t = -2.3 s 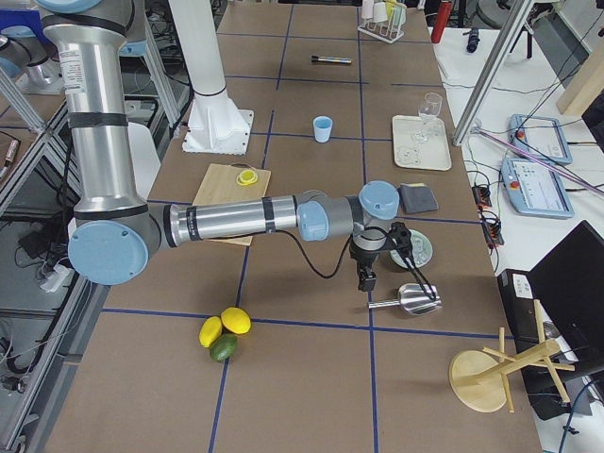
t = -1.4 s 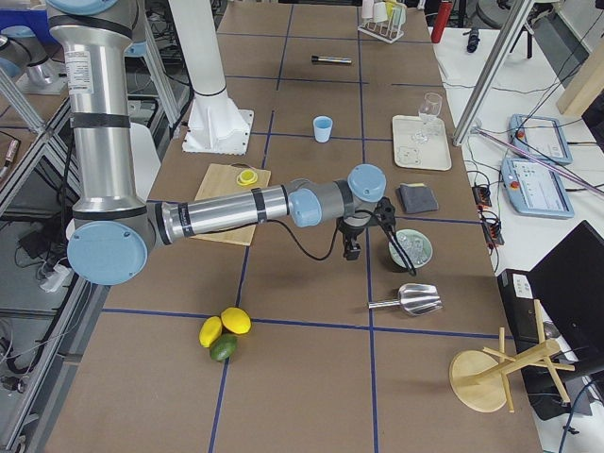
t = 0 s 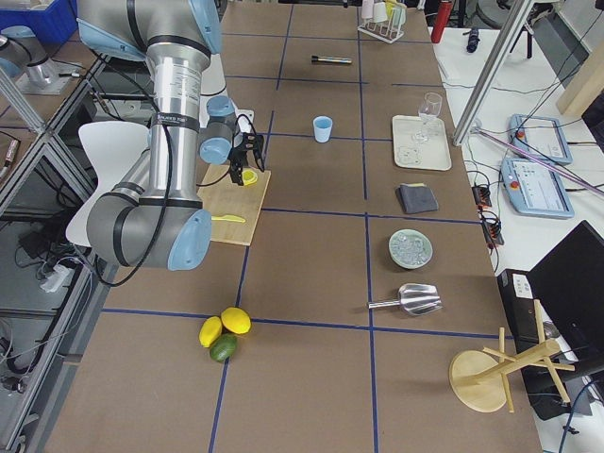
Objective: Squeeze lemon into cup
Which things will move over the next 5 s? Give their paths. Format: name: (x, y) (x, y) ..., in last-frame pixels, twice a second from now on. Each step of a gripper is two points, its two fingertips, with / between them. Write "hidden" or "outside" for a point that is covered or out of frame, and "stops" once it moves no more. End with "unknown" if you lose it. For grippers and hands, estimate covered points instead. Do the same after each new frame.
lemon slice: (247, 176) (247, 176) (248, 176) (249, 176) (251, 176) (254, 175) (257, 174) (258, 171) (260, 168) (270, 159) (291, 143)
robot's right gripper: (246, 166)/(242, 184) (246, 165)/(242, 183) (249, 169)/(245, 186) (249, 170)/(245, 186) (251, 172)/(248, 184) (254, 174)/(253, 180) (255, 173)/(253, 179) (255, 171)/(253, 180) (255, 168)/(253, 177) (262, 161)/(259, 170) (283, 142)/(279, 151)

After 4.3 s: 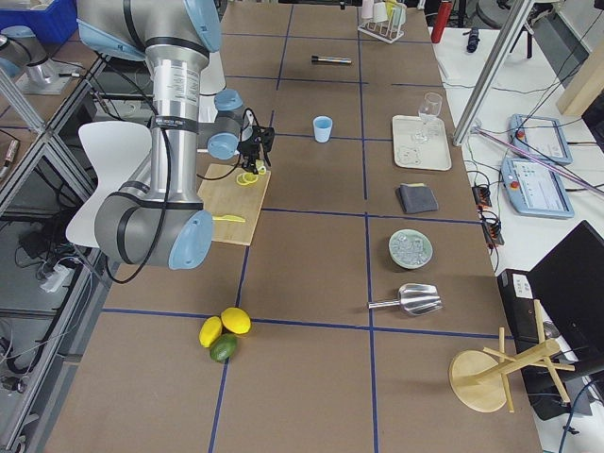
lemon slice: (261, 167) (282, 151) (303, 134) (324, 118) hidden hidden hidden hidden hidden hidden hidden
robot's left gripper: (348, 2)/(342, 8) (346, 2)/(340, 8) (346, 3)/(340, 9) (346, 2)/(340, 8) (346, 2)/(340, 8) (347, 2)/(340, 8) (347, 3)/(341, 9) (349, 31)/(347, 40) (348, 49)/(346, 59) (344, 56)/(342, 66) (342, 60)/(341, 65)
robot's right gripper: (258, 164)/(256, 173) (270, 153)/(267, 162) (300, 128)/(296, 137) (322, 115)/(319, 123) (328, 112)/(325, 121) (328, 112)/(323, 124) (328, 110)/(321, 124) (332, 126)/(326, 144) (333, 137)/(328, 155) stops

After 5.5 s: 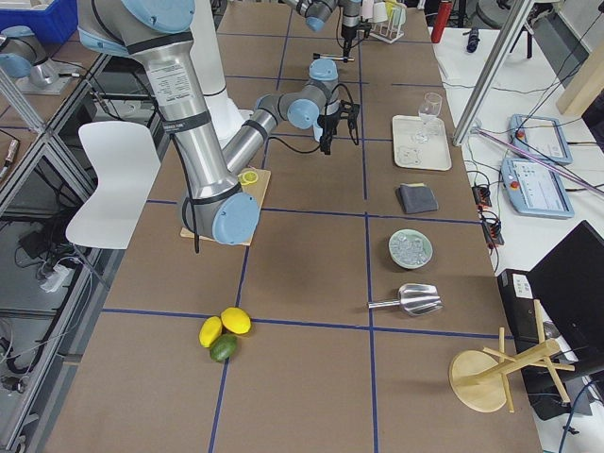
steel muddler with black tip: (333, 58) (334, 66) (335, 74) (335, 82) (334, 89) (334, 95) hidden hidden hidden (341, 85) (345, 75)
robot's left gripper: (345, 58)/(344, 61) (353, 54)/(351, 57) (343, 75)/(340, 78) (352, 76)/(349, 78) (349, 79)/(346, 82) (343, 85)/(340, 88) (342, 94)/(339, 97) (342, 100)/(339, 104) (342, 95)/(339, 99) (350, 72)/(346, 76) (361, 70)/(358, 72)
robot's right gripper: (333, 135)/(327, 154) (332, 137)/(326, 156) (334, 146)/(327, 165) (336, 150)/(329, 169) (339, 160)/(334, 180) (340, 171)/(337, 192) stops

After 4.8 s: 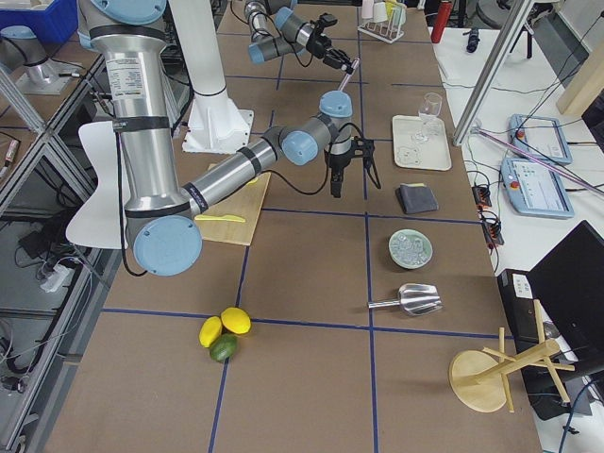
steel muddler with black tip: (346, 77) (342, 72) (338, 66) (335, 61) (334, 57) (332, 54) (331, 56) (331, 57) stops
robot's left gripper: (355, 70)/(352, 72) (370, 69)/(367, 71) (357, 64)/(356, 66) (347, 57)/(346, 60) (344, 52)/(344, 56) (343, 53)/(343, 57) (343, 54)/(343, 58) (344, 55)/(343, 59) (341, 60)/(341, 63) (341, 60)/(340, 65) (343, 55)/(342, 64)

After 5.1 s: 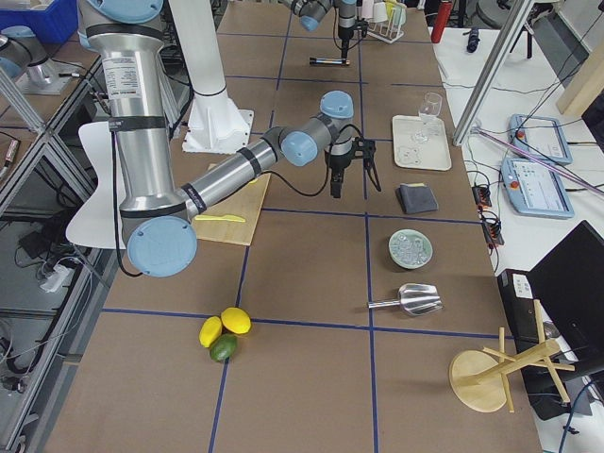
robot's left gripper: (344, 52)/(343, 62) (352, 28)/(349, 38) outside/(344, 7) outside outside outside outside outside outside outside outside
robot's right gripper: (340, 175)/(337, 197) (347, 186)/(346, 209) (356, 228)/(359, 255) (344, 271)/(350, 303) (339, 280)/(345, 313) (339, 278)/(345, 310) (337, 275)/(344, 307) (338, 272)/(346, 303) (339, 277)/(349, 308) (338, 280)/(346, 311) (337, 281)/(346, 312)

